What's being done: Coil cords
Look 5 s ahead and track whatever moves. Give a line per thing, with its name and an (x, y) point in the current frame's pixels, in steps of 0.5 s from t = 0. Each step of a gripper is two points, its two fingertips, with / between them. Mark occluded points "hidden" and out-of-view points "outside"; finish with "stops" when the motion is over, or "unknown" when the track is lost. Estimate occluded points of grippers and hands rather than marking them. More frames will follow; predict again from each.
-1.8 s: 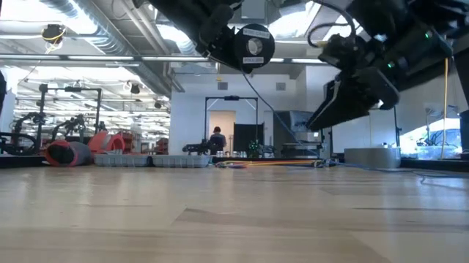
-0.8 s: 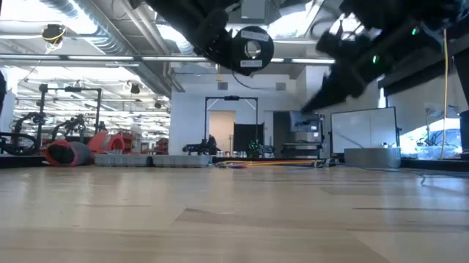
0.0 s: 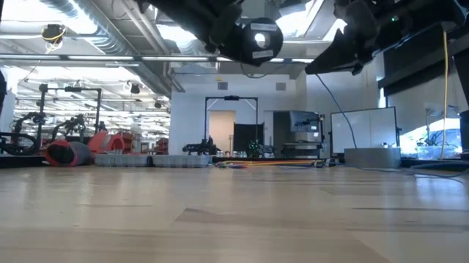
black spool: (259, 39) (252, 66) (265, 64) (272, 51) (267, 35) (261, 38) (260, 37) (259, 37) (261, 49) (264, 68) (265, 65)
blue cord: (355, 143) (358, 137) (346, 152) (341, 163) (344, 164) (343, 165) (341, 164) (340, 164) (341, 150) (343, 128) (337, 124)
robot's left gripper: (259, 66)/(259, 66) (248, 86)/(248, 86) (267, 92)/(267, 92) (276, 79)/(276, 79) (265, 59)/(265, 59) (261, 59)/(261, 59) (259, 62)/(259, 62) (259, 62)/(259, 62) (256, 66)/(256, 66) (254, 90)/(254, 90) (269, 92)/(269, 92)
robot's right gripper: (306, 71)/(306, 71) (309, 42)/(309, 42) (281, 35)/(281, 35) (260, 61)/(260, 61) (275, 87)/(275, 87) (276, 77)/(278, 77) (314, 102)/(312, 99) (305, 144)/(300, 140) (311, 132)/(311, 131) (309, 64)/(309, 65) (275, 37)/(275, 37)

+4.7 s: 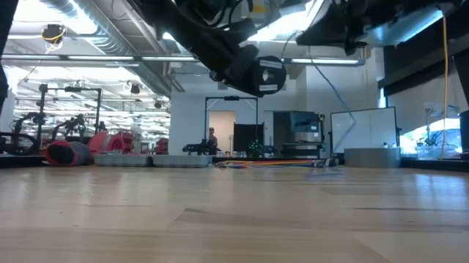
black spool: (265, 75) (266, 59) (266, 42) (262, 39) (260, 38) (261, 38) (261, 37) (262, 37) (259, 42) (256, 48) (257, 51)
blue cord: (344, 119) (332, 128) (319, 137) (294, 146) (289, 149) (288, 149) (285, 149) (283, 148) (295, 141) (310, 132) (297, 131)
robot's left gripper: (262, 94)/(262, 94) (273, 86)/(273, 86) (270, 58)/(270, 58) (260, 61)/(260, 61) (258, 64)/(258, 64) (259, 63)/(259, 63) (259, 64)/(259, 64) (260, 62)/(260, 62) (260, 62)/(260, 62) (254, 70)/(254, 70) (252, 74)/(252, 74)
robot's right gripper: (296, 41)/(296, 41) (266, 43)/(266, 43) (269, 82)/(269, 82) (274, 95)/(276, 96) (311, 95)/(310, 100) (293, 140)/(288, 142) (288, 153)/(285, 152) (282, 147)/(282, 146) (285, 148)/(285, 148) (310, 125)/(310, 125) (313, 83)/(313, 83)

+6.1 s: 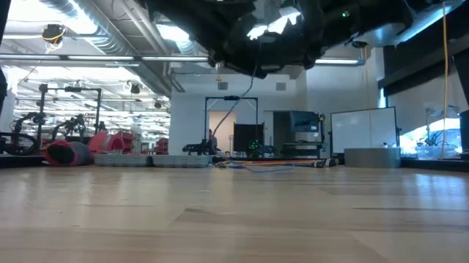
black spool: (264, 54) (267, 42) (269, 34) (266, 38) (264, 34) (261, 34) (262, 34) (262, 34) (261, 37) (259, 40) (265, 55)
blue cord: (224, 139) (221, 137) (219, 136) (252, 135) (289, 127) (308, 120) (310, 117) (309, 115) (315, 106) (322, 97) (289, 97)
robot's left gripper: (264, 75)/(264, 75) (267, 66)/(267, 66) (274, 57)/(274, 57) (270, 59)/(270, 59) (261, 59)/(261, 59) (260, 60)/(260, 60) (261, 59)/(261, 59) (261, 60)/(261, 60) (261, 59)/(261, 59) (257, 65)/(257, 65) (260, 77)/(260, 77)
robot's right gripper: (253, 62)/(253, 62) (246, 40)/(246, 41) (247, 44)/(247, 45) (264, 87)/(264, 87) (272, 76)/(272, 76) (294, 61)/(295, 63) (317, 109)/(315, 111) (327, 112)/(322, 115) (308, 116)/(308, 119) (313, 78)/(313, 78) (287, 32)/(287, 32)

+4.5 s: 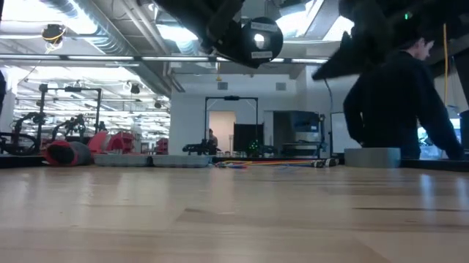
black spool: (259, 40) (265, 55) (270, 53) (273, 39) (271, 35) (269, 30) (269, 29) (270, 28) (270, 28) (270, 28) (269, 37)
blue cord: (322, 97) (289, 97) (256, 107) (255, 114) (269, 118) (291, 119) (268, 117) (248, 115) (248, 115) (249, 115) (251, 107)
robot's left gripper: (257, 65)/(257, 65) (260, 77)/(260, 77) (266, 76)/(266, 76) (275, 65)/(275, 65) (274, 54)/(274, 54) (269, 55)/(269, 55) (269, 56)/(269, 56) (269, 55)/(269, 55) (269, 55)/(269, 55) (270, 54)/(270, 54) (256, 52)/(256, 52)
robot's right gripper: (313, 78)/(313, 78) (287, 32)/(287, 32) (253, 23)/(253, 23) (247, 39)/(248, 40) (255, 64)/(256, 65) (273, 81)/(276, 81) (303, 98)/(300, 98) (265, 116)/(266, 115) (247, 133)/(251, 129) (248, 129)/(248, 129) (292, 98)/(292, 98)

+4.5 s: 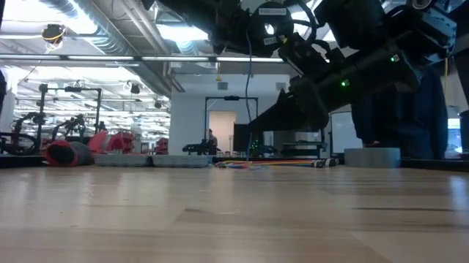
black spool: (270, 28) (269, 37) (269, 46) (270, 51) (271, 46) (273, 28) (274, 25) (276, 22) (272, 20) (260, 22) (254, 30)
blue cord: (249, 115) (251, 107) (252, 99) (248, 95) (240, 108) (251, 96) (252, 94) (252, 91) (261, 89) (283, 89) (287, 100)
robot's left gripper: (270, 54)/(270, 54) (256, 52)/(256, 52) (256, 75)/(256, 75) (267, 75)/(267, 75) (271, 68)/(271, 68) (274, 54)/(274, 54) (275, 48)/(275, 48) (275, 48)/(275, 48) (278, 36)/(278, 36) (259, 41)/(259, 41) (252, 65)/(252, 65)
robot's right gripper: (248, 129)/(248, 129) (292, 98)/(292, 98) (286, 33)/(286, 34) (254, 23)/(255, 23) (250, 44)/(250, 44) (270, 80)/(272, 84) (254, 85)/(257, 83) (249, 93)/(251, 93) (254, 99)/(254, 99) (280, 94)/(280, 94) (288, 48)/(288, 48)

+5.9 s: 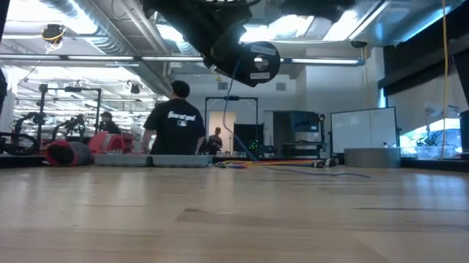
black spool: (258, 62) (259, 60) (261, 58) (260, 58) (261, 57) (262, 56) (265, 53) (265, 53) (265, 53) (267, 45) (269, 37)
blue cord: (246, 148) (247, 146) (247, 143) (258, 137) (291, 98) (306, 57) (291, 64) (308, 55) (325, 45) (318, 56) (311, 68)
robot's left gripper: (255, 84)/(255, 84) (255, 82)/(255, 82) (257, 80)/(257, 80) (257, 80)/(257, 80) (257, 80)/(257, 80) (258, 79)/(258, 79) (261, 76)/(261, 76) (260, 77)/(260, 77) (261, 76)/(261, 76) (263, 73)/(263, 73) (263, 72)/(263, 72)
robot's right gripper: (278, 12)/(279, 14) (310, 127)/(313, 126) (260, 154)/(263, 152) (256, 164)/(257, 163) (307, 109)/(307, 109) (277, 29)/(277, 29) (240, 40)/(240, 40) (262, 31)/(262, 32) (292, 34)/(292, 34) (261, 22)/(261, 23) (249, 31)/(249, 31)

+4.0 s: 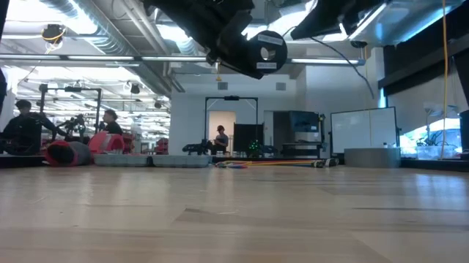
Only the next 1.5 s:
black spool: (265, 53) (267, 45) (269, 37) (271, 29)
blue cord: (325, 45) (318, 56) (311, 68) (303, 79)
robot's left gripper: (261, 76)/(261, 76) (263, 73)/(263, 73) (263, 72)/(263, 72) (276, 56)/(276, 56)
robot's right gripper: (292, 34)/(292, 34) (261, 22)/(261, 23) (249, 31)/(249, 31) (247, 41)/(247, 41)

